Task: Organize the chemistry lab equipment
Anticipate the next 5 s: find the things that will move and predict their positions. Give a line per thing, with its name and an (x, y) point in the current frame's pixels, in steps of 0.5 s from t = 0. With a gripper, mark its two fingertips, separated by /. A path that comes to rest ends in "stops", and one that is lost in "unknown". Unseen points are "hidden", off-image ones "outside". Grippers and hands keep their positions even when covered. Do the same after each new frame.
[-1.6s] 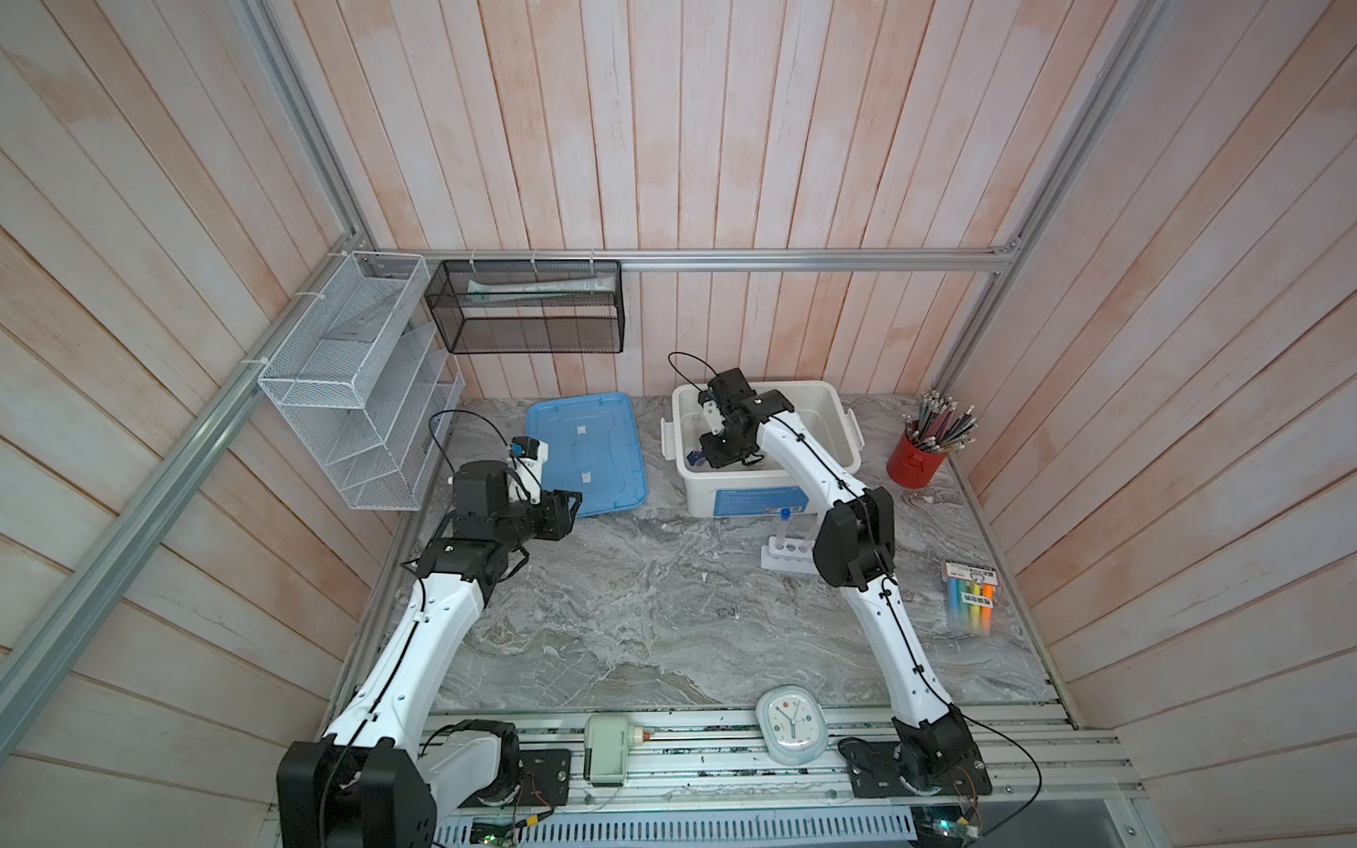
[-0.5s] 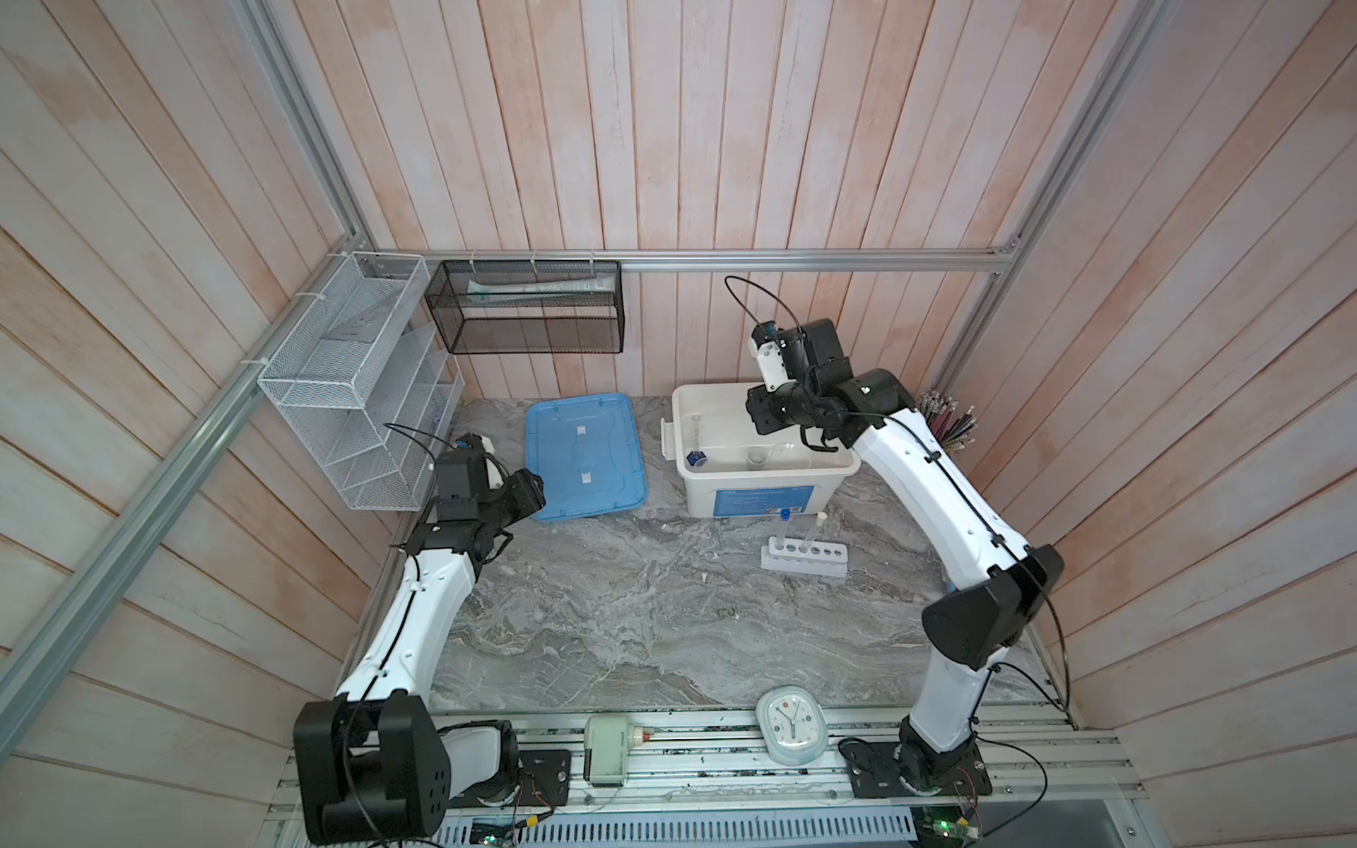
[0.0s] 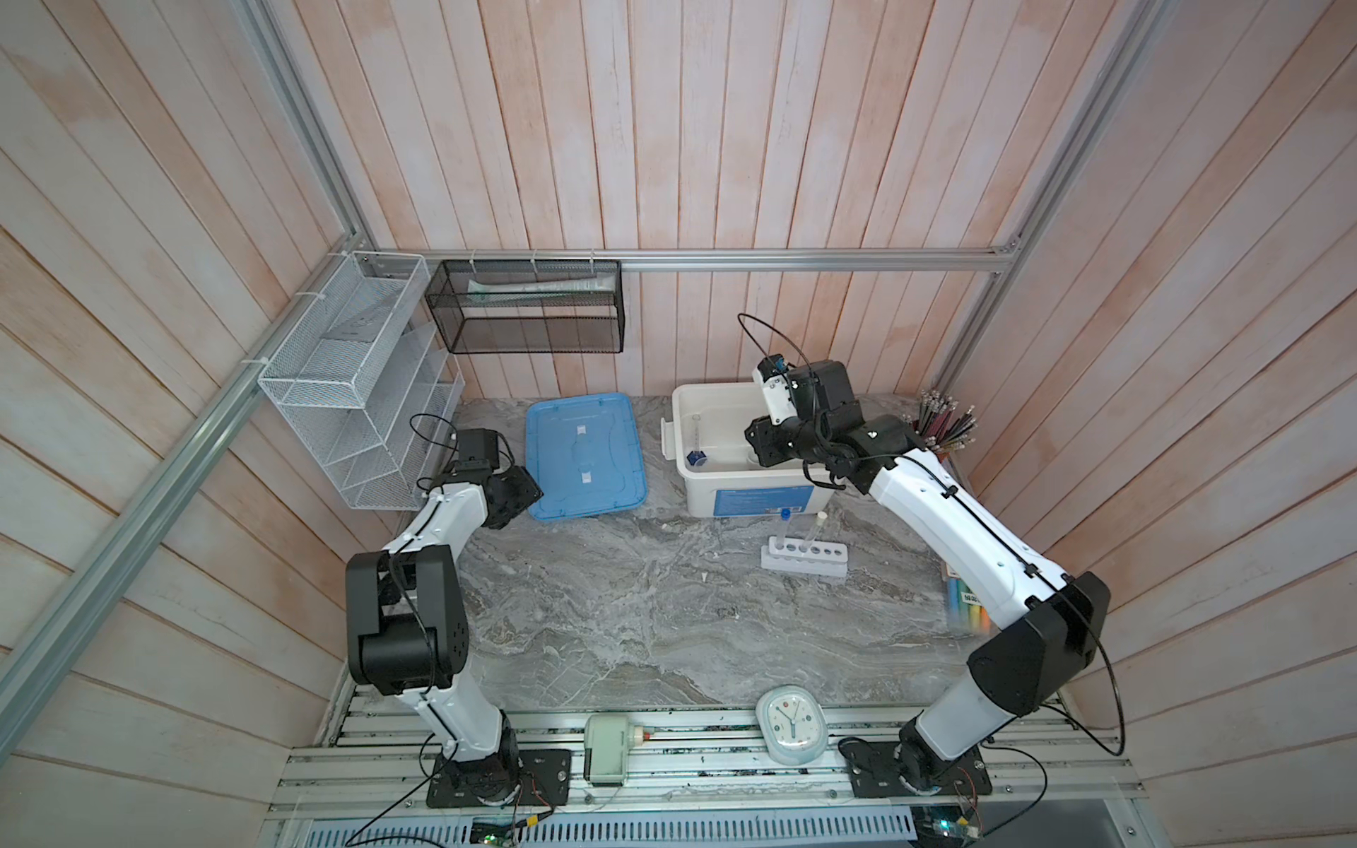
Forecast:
blue plastic lid: (585, 454) (585, 454) (585, 454) (585, 454) (580, 454) (568, 458) (574, 461) (588, 463) (601, 464) (620, 461) (627, 452)
robot's left gripper: (514, 509)/(537, 490) (518, 508)/(539, 493) (521, 515)/(536, 504) (525, 509)/(533, 504) (527, 508)/(528, 507) (521, 511)/(521, 511) (519, 513)/(519, 513) (511, 539)/(512, 539) (524, 538)/(524, 538) (540, 536)/(540, 536) (540, 532)/(552, 529)
robot's right gripper: (746, 434)/(763, 428) (729, 434)/(743, 429) (722, 436)/(733, 432) (730, 436)/(739, 433) (730, 438)/(738, 435) (731, 447)/(739, 446) (714, 453)/(730, 449) (694, 471)/(717, 466) (675, 483)/(697, 476) (655, 488)/(673, 481) (663, 482)/(667, 481)

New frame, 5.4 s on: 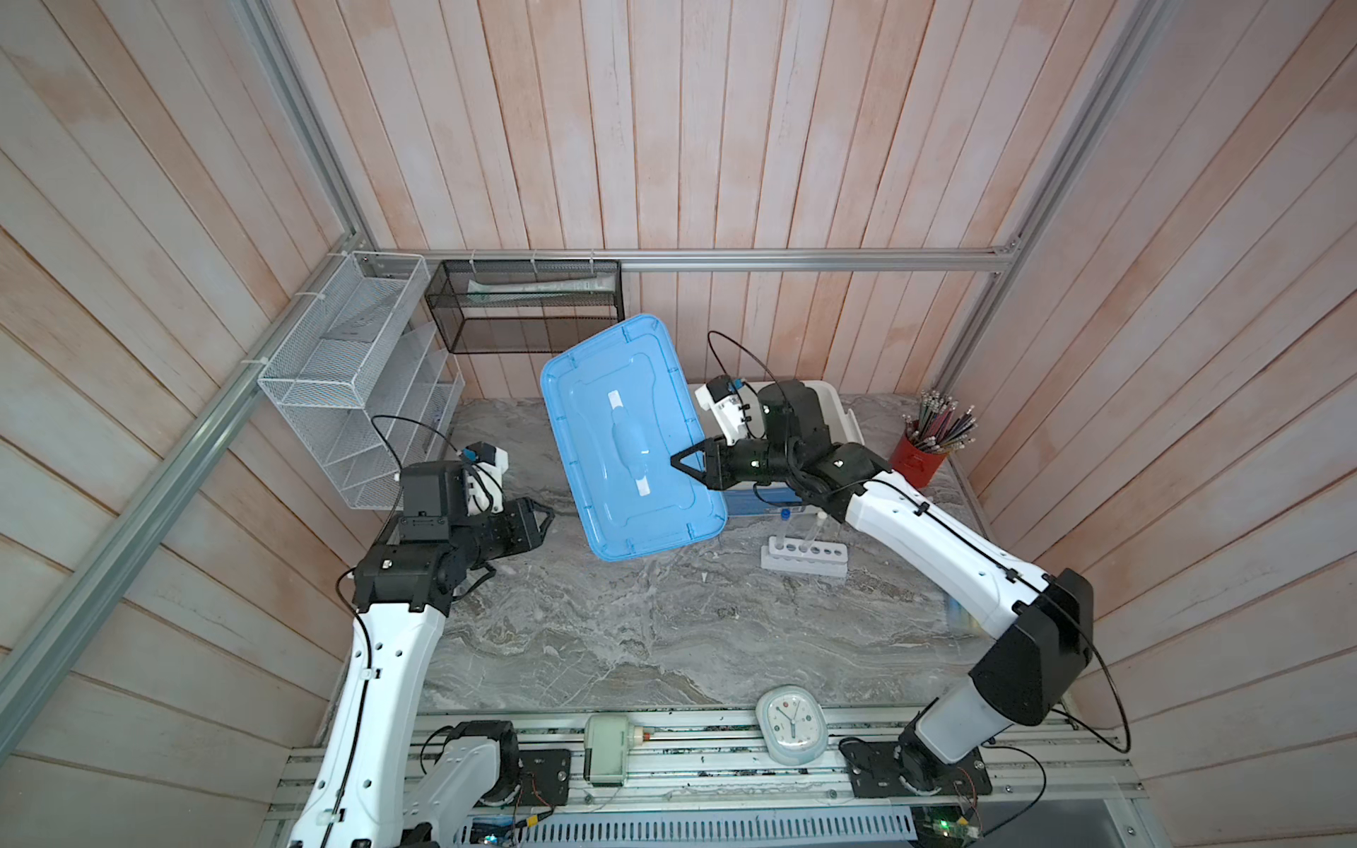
blue plastic lid: (632, 439) (670, 361) (709, 391) (702, 401) (690, 420) (683, 427) (674, 443) (674, 455) (674, 459) (670, 462) (653, 444)
robot's left gripper: (531, 519)/(553, 513) (531, 433)/(560, 417) (533, 396)/(562, 370) (562, 397)/(584, 365) (576, 391)/(594, 362) (590, 391)/(604, 370) (591, 403)/(597, 385) (595, 416)/(599, 403) (597, 421)/(598, 415) (600, 417)/(601, 414) (569, 382)/(569, 380)
robot's right gripper: (672, 460)/(677, 458) (703, 396)/(712, 390) (739, 423)/(745, 417) (738, 431)/(743, 424) (725, 448)/(729, 441) (720, 455)/(724, 449) (710, 476)/(714, 469) (710, 494)/(713, 487) (707, 506)/(710, 499) (694, 533)/(705, 502) (702, 530)/(729, 491)

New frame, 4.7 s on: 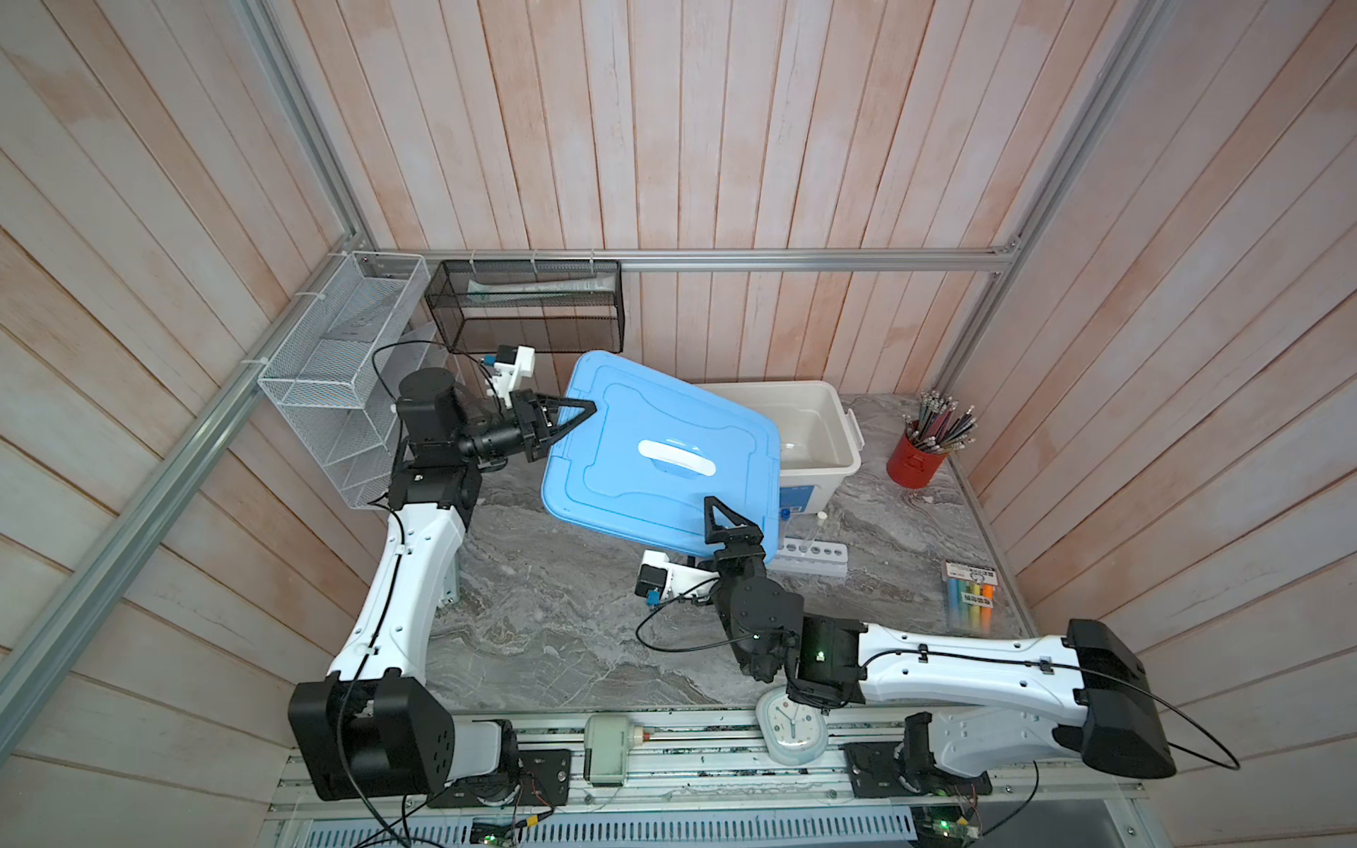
blue plastic lid: (664, 460) (647, 433) (632, 409) (634, 409) (635, 407) (642, 407) (665, 408) (700, 411) (730, 413) (751, 412) (767, 414)
robot's left gripper: (593, 409)/(593, 407) (557, 375)/(557, 373) (550, 373)/(550, 371) (549, 372)/(549, 370) (548, 371)/(548, 369) (558, 372)/(558, 370) (576, 374)/(576, 373) (618, 386)/(619, 384) (660, 384)/(661, 381) (681, 392)/(682, 390) (697, 416)/(707, 404)
robot's right gripper: (694, 534)/(710, 497) (711, 525)/(746, 486) (801, 379)/(860, 363) (764, 437)/(788, 430) (742, 437)/(752, 429) (737, 430)/(741, 426) (759, 418)/(761, 418) (789, 416)/(791, 418) (820, 406)/(822, 410) (832, 408)/(834, 414) (844, 398)/(846, 403)

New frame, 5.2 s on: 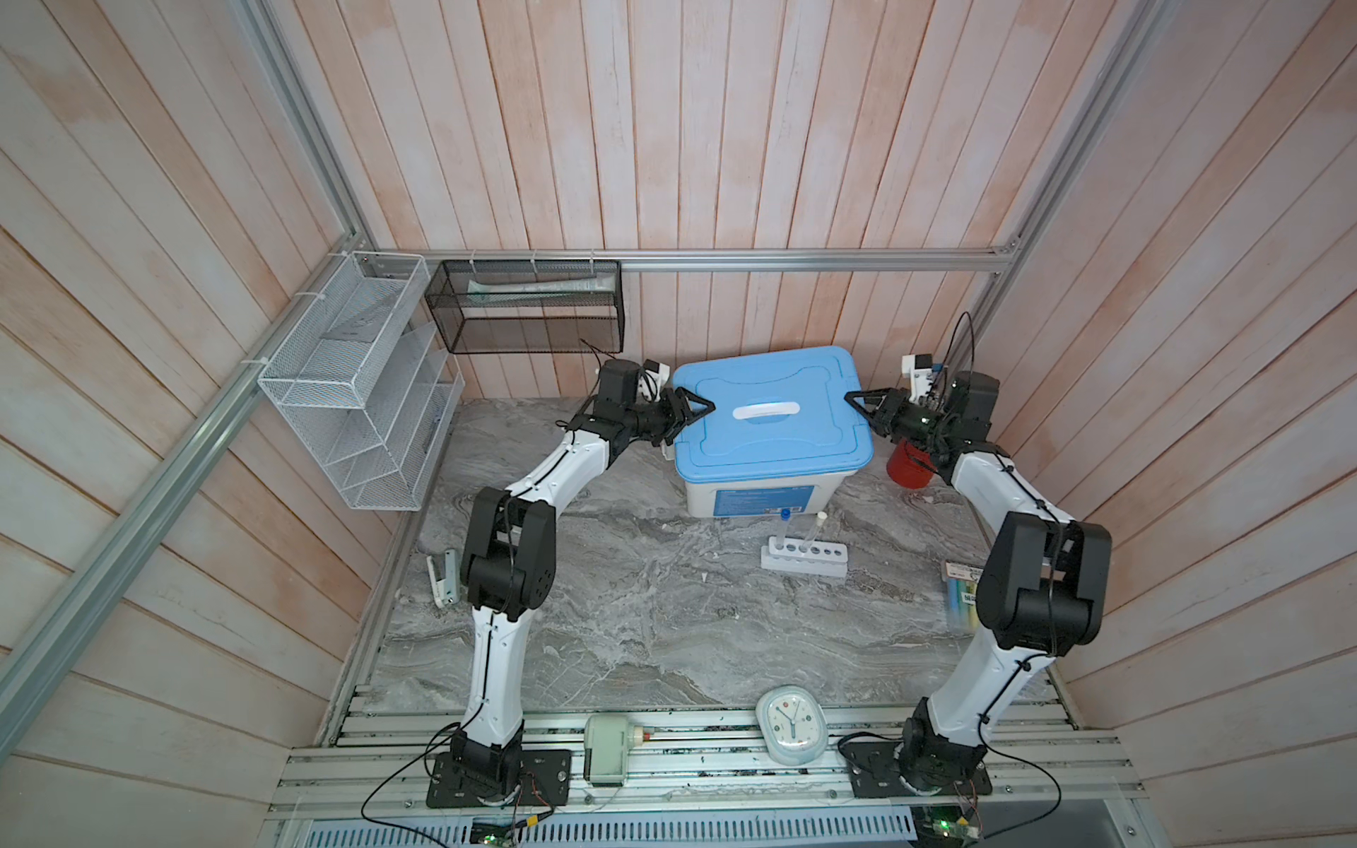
robot's left gripper: (701, 421)/(714, 406) (704, 417)/(720, 401) (701, 409)/(721, 391) (695, 410)/(720, 393) (690, 414)/(719, 399) (687, 413)/(719, 400) (683, 412)/(717, 401) (674, 415)/(710, 406) (670, 417)/(706, 408) (665, 420)/(701, 411) (656, 420)/(693, 412)

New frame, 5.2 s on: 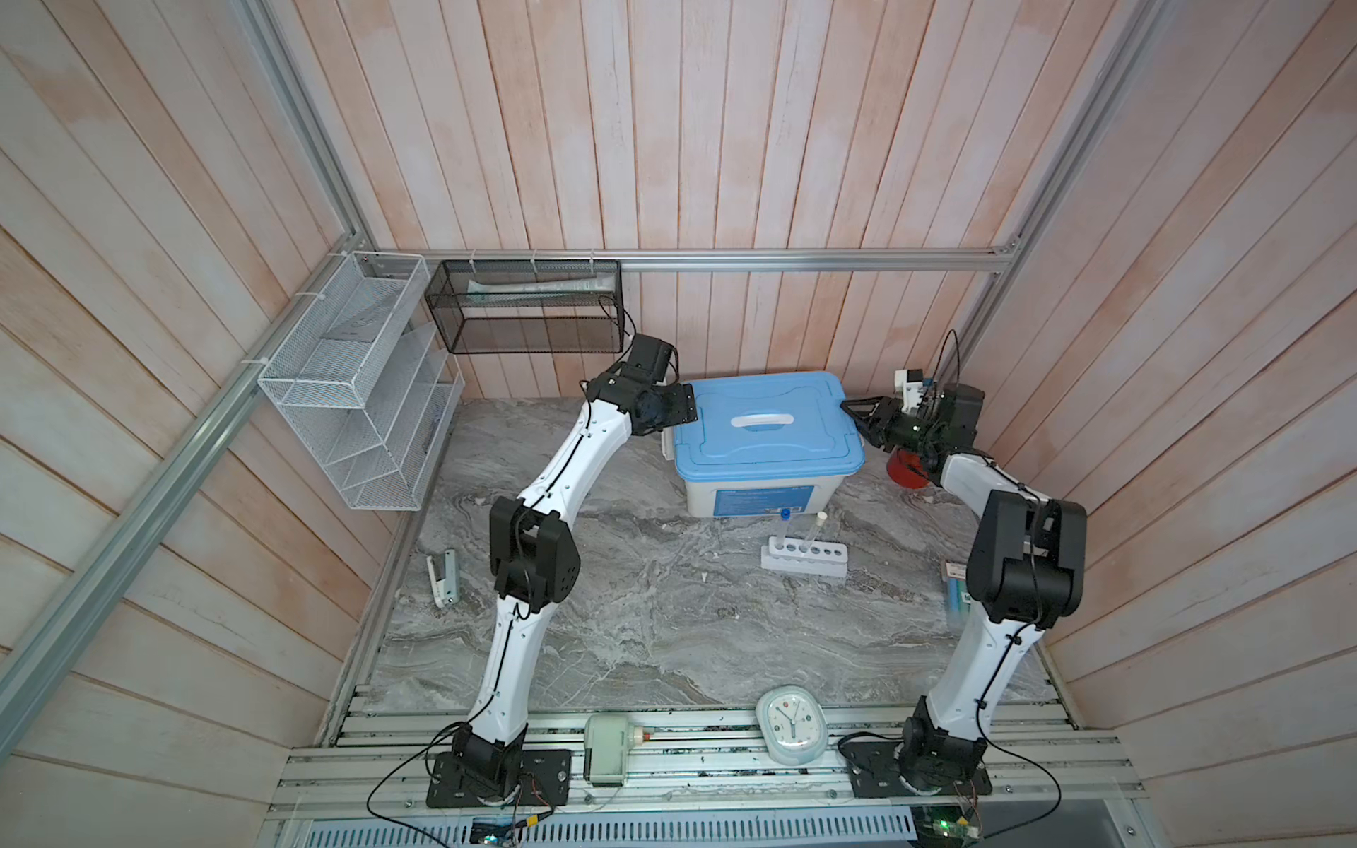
robot's left gripper: (655, 416)/(692, 407) (662, 407)/(701, 401) (692, 413)/(732, 411) (709, 425)/(749, 425) (710, 427)/(749, 427) (710, 427)/(749, 428) (709, 428)/(747, 428) (707, 429)/(746, 429) (703, 430)/(741, 430) stops
robot's right gripper: (842, 404)/(845, 414) (848, 393)/(854, 404) (846, 394)/(864, 406) (842, 419)/(871, 434) (835, 430)/(860, 446) (832, 431)/(851, 447) (834, 436)/(847, 449) (838, 435)/(850, 446) stops

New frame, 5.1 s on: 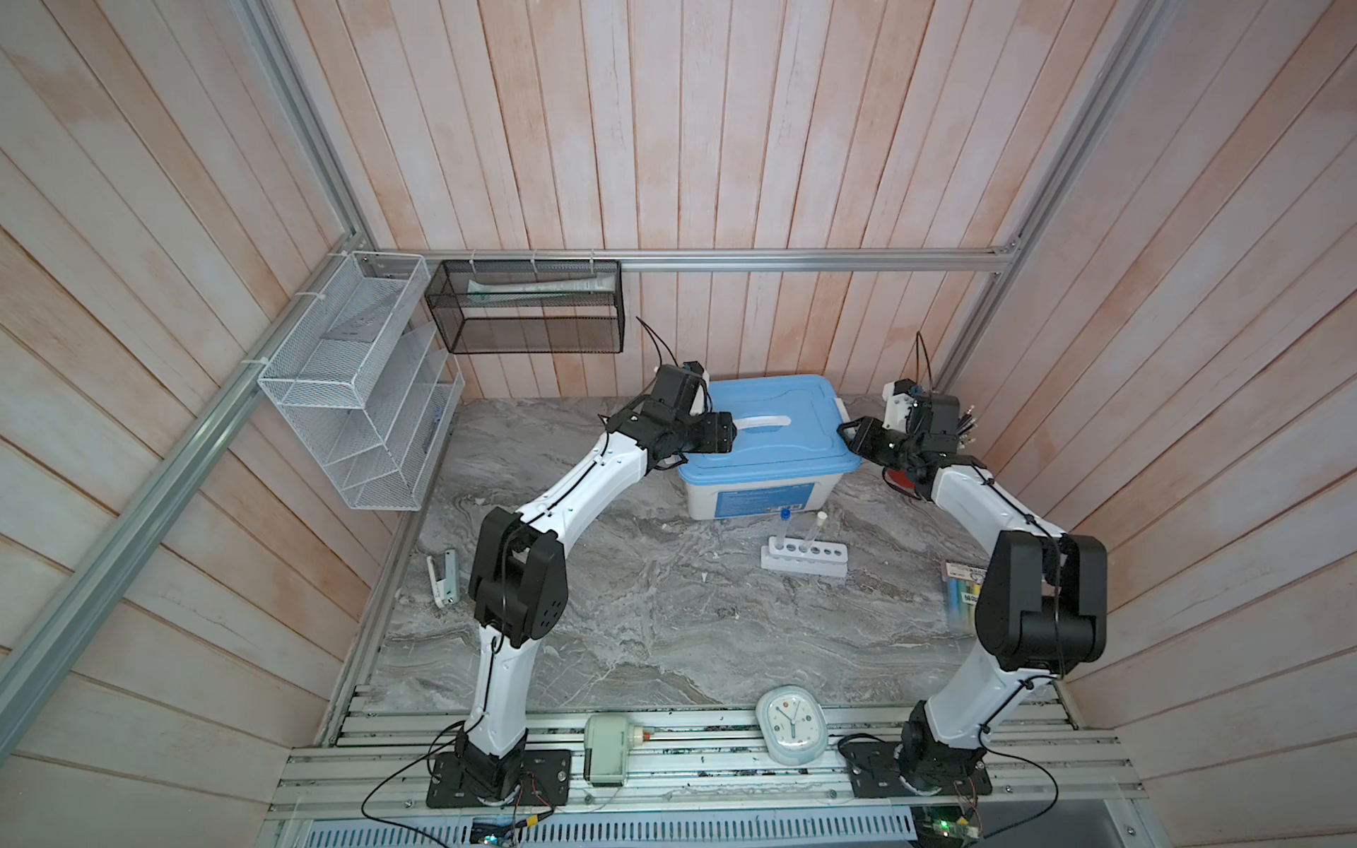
robot's left gripper: (697, 432)/(735, 432) (693, 434)/(730, 433) (688, 435)/(725, 434) (681, 434)/(718, 432) (675, 433)/(712, 432) (673, 434)/(711, 433) (603, 416)/(641, 404) (622, 438)/(654, 424) (634, 443)/(662, 427) (642, 453)/(669, 437) (648, 458)/(674, 442)
robot's right gripper: (839, 429)/(851, 435) (839, 429)/(851, 435) (834, 431)/(846, 436) (830, 387)/(849, 392) (820, 414)/(842, 420) (827, 418)/(840, 421) (822, 402)/(847, 406) (737, 400)/(761, 397) (704, 419)/(726, 415) (702, 429)/(723, 424) (703, 430)/(724, 425)

